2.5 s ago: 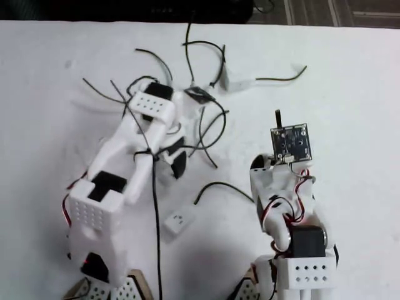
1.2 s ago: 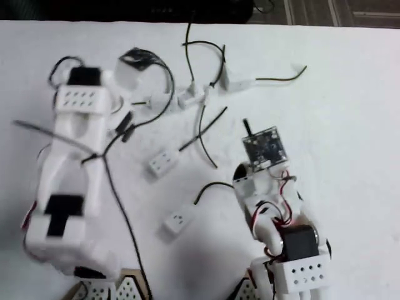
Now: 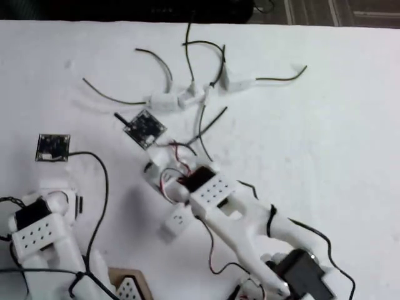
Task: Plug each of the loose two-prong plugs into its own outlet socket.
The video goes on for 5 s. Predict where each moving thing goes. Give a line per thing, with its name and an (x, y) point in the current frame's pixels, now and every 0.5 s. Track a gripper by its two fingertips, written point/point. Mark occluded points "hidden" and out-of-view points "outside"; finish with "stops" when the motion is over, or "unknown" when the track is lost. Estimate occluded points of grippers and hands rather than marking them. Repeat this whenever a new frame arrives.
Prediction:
white socket with straight black wire: (167, 160) (167, 160) (167, 160) (167, 160) (167, 161) (168, 162) (166, 160) (160, 157) (154, 153) (150, 151) (150, 151)
white plug with thick black wire: (152, 152) (155, 150) (156, 150) (157, 149) (158, 152) (157, 158) (154, 160) (144, 157) (135, 155) (129, 153) (129, 153)
right gripper: (149, 163)/(156, 157) (148, 159)/(156, 154) (150, 158)/(158, 153) (152, 158)/(160, 153) (154, 161)/(161, 155) (155, 166)/(163, 160) (161, 163)/(169, 157) (173, 151)/(183, 145) (184, 140)/(197, 133) (192, 133)/(206, 127) (196, 134)/(210, 128)

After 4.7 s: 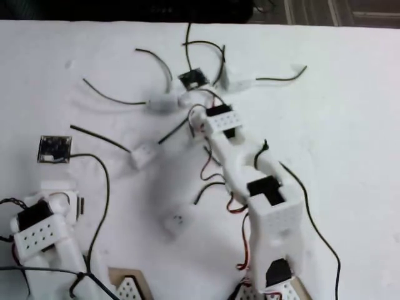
white plug with curved black wire: (207, 104) (213, 111) (208, 115) (208, 115) (208, 115) (206, 113) (216, 114) (242, 125) (256, 144) (263, 167) (267, 187)
right gripper: (193, 134)/(206, 127) (198, 134)/(212, 129) (231, 147)/(248, 143) (216, 140)/(233, 135) (202, 121)/(219, 118) (199, 108)/(212, 108) (213, 108)/(221, 109) (238, 121)/(246, 124) (252, 134)/(268, 139) (259, 146)/(289, 153) (267, 154)/(308, 168)

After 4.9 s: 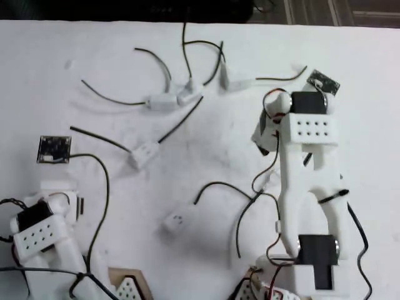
white plug with curved black wire: (268, 186) (267, 187) (267, 187) (267, 187) (267, 187) (272, 192) (278, 191) (286, 174) (275, 167) (258, 187) (249, 193)
right gripper: (265, 155)/(305, 165) (277, 161)/(306, 153) (278, 172)/(279, 144) (274, 182)/(272, 155) (273, 191)/(271, 166) (278, 193)/(275, 177) (285, 193)/(284, 184) (289, 180)/(293, 173) (276, 175)/(283, 169) (258, 193)/(266, 187) (250, 199)/(257, 193)

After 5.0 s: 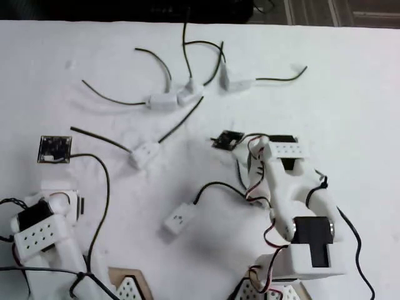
white plug with curved black wire: (249, 193) (246, 196) (248, 192) (249, 188) (251, 186) (255, 186) (266, 183) (274, 180) (273, 183) stops
white socket with curved black wire: (182, 216) (182, 216) (182, 216) (182, 216) (182, 216) (182, 216) (182, 216) (182, 216) (182, 216) (182, 216) (176, 208)
left gripper: (78, 212)/(69, 210) (78, 212)/(69, 210) (78, 213)/(69, 210) (79, 213)/(69, 210) (79, 212)/(70, 210) (80, 210)/(71, 207) (98, 206)/(90, 201) (132, 217)/(127, 209) (165, 235)/(162, 227) (178, 239)/(174, 231) (176, 227)/(169, 217)
right gripper: (250, 199)/(257, 193) (248, 201)/(255, 194) (249, 198)/(256, 193) (249, 196)/(256, 191) (251, 195)/(258, 190) (254, 194)/(261, 189) (262, 190)/(271, 188) (267, 187)/(276, 189) (267, 189)/(276, 191) stops

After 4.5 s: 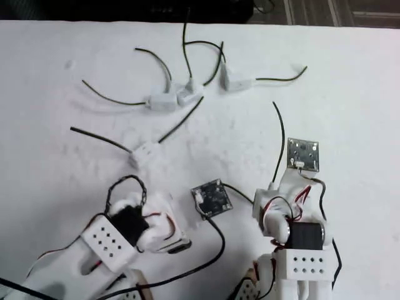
white plug with curved black wire: (273, 186) (273, 186) (273, 186) (272, 186) (269, 184) (253, 183) (221, 192) (189, 200) (167, 203) (161, 196) (155, 190)
white socket with curved black wire: (182, 216) (176, 208) (170, 200) (164, 194) stops
left gripper: (178, 239)/(174, 231) (176, 227)/(169, 217) (174, 215)/(164, 202) (173, 203)/(160, 189) (162, 192)/(148, 181) (148, 187)/(134, 178) (157, 184)/(136, 173) (165, 182)/(138, 169) (155, 178)/(123, 166) (117, 170)/(84, 168) (80, 163)/(46, 169)
right gripper: (266, 192)/(275, 193) (266, 192)/(275, 193) (266, 192)/(275, 193) (266, 193)/(275, 194) (263, 191)/(272, 192) (247, 190)/(256, 190) (215, 198)/(225, 196) (183, 206)/(194, 202) (161, 208)/(172, 203) (155, 200)/(165, 196) (148, 192)/(158, 188)

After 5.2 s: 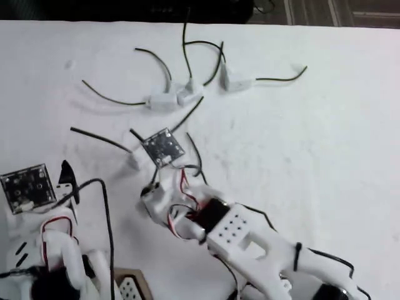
white plug with curved black wire: (153, 187) (153, 189) (154, 193) (152, 194) (173, 170) (184, 144) (193, 118) (199, 130) (203, 139) (207, 146) (208, 148)
white socket with curved black wire: (162, 193) (162, 193) (163, 194) (162, 191) (191, 162) (195, 135) (201, 113) (209, 119) (214, 124) (216, 127) (216, 127)
left gripper: (65, 160)/(30, 170) (76, 171)/(45, 178) (78, 174)/(47, 180) (79, 174)/(48, 181) (79, 174)/(48, 181) (80, 175)/(49, 181) (81, 176)/(50, 181) (75, 179)/(53, 181) (86, 182)/(73, 182) (112, 186)/(103, 184) (119, 188)/(111, 186)
right gripper: (146, 189)/(156, 186) (147, 193)/(157, 189) (149, 197)/(158, 192) (150, 198)/(158, 192) (171, 174)/(179, 168) (178, 139)/(187, 135) (188, 109)/(198, 107) (192, 122)/(204, 119) (202, 147)/(212, 144) (214, 177)/(222, 175) (219, 197)/(227, 196)

